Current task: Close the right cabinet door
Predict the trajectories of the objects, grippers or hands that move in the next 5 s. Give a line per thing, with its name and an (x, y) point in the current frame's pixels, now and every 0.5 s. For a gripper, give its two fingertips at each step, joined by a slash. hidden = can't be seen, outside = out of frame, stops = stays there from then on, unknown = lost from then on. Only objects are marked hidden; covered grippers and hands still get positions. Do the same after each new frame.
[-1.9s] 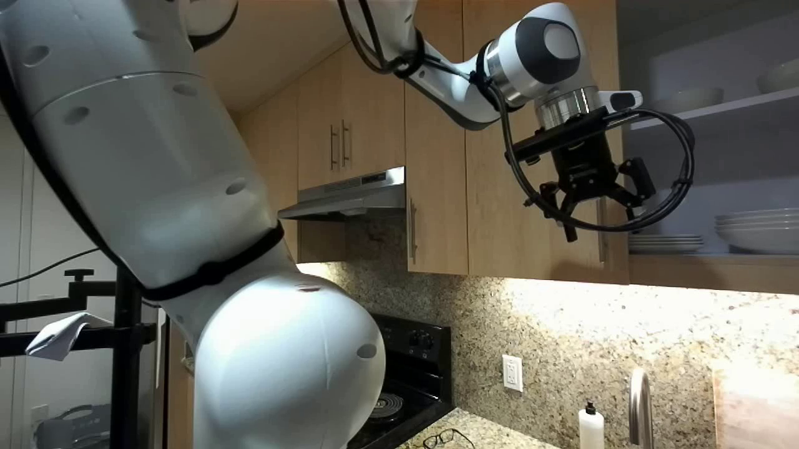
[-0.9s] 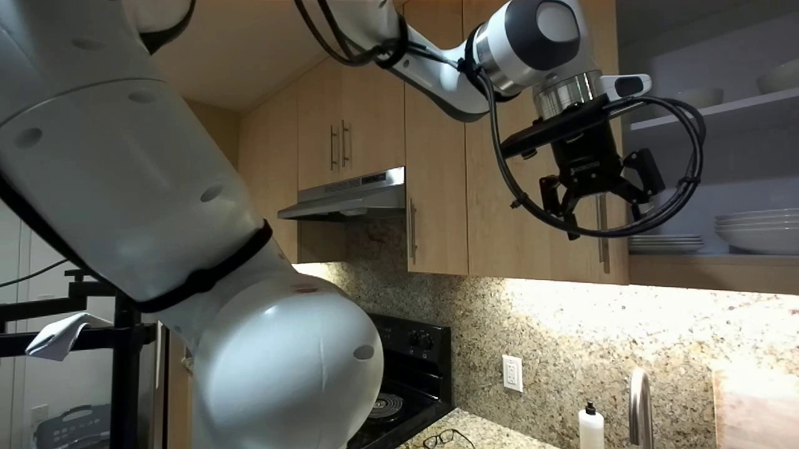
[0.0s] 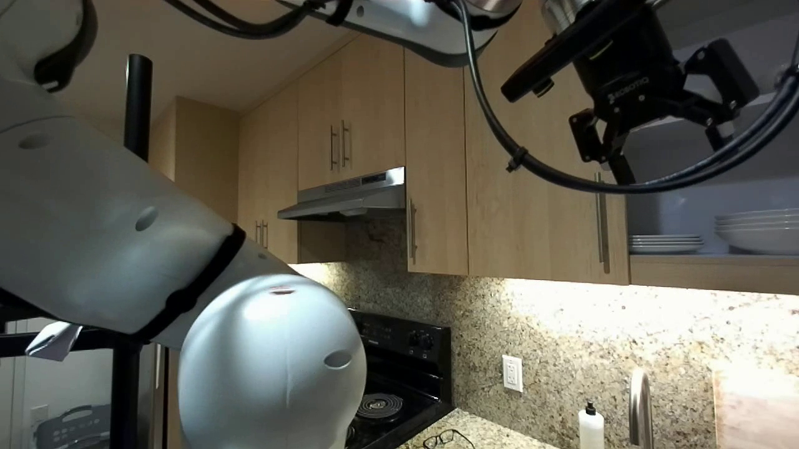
gripper: (731, 163)/(636, 186) outside/(736, 135) outside outside outside outside outside outside outside outside outside

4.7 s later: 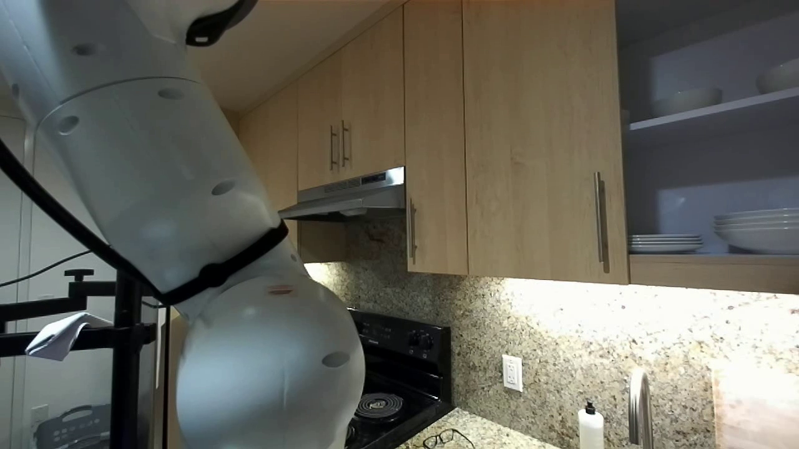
wooden cabinet door with metal handle: hidden hidden hidden hidden (790, 170) (771, 166) (742, 158) (724, 152) (716, 150) stops
gripper: outside outside outside outside outside outside/(793, 60) (717, 92)/(711, 94) (681, 106)/(677, 107) (690, 100)/(686, 101) (656, 115)/(653, 116) (643, 122)/(640, 123)

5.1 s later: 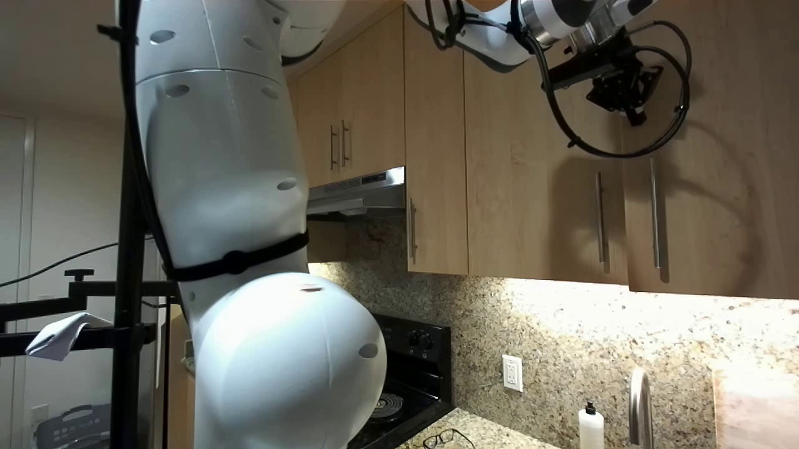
gripper: (642, 122)/(639, 123) (642, 126)/(639, 126) (639, 131)/(636, 132) (640, 133)/(637, 134) (633, 143)/(630, 144) (626, 169)/(623, 169) (624, 223)/(620, 223) (635, 223)/(629, 225) (639, 232)/(633, 233) (631, 227)/(625, 229) (609, 218)/(582, 224)

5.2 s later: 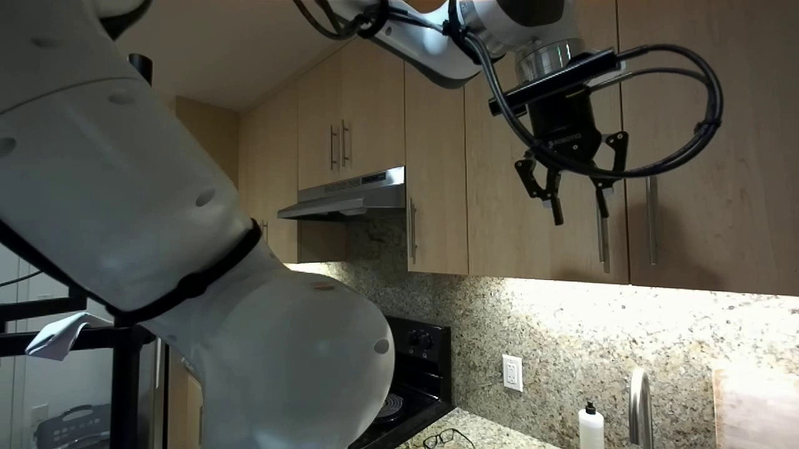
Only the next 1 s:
gripper: (604, 218)/(565, 225) (599, 228)/(538, 232) (597, 231)/(537, 234)

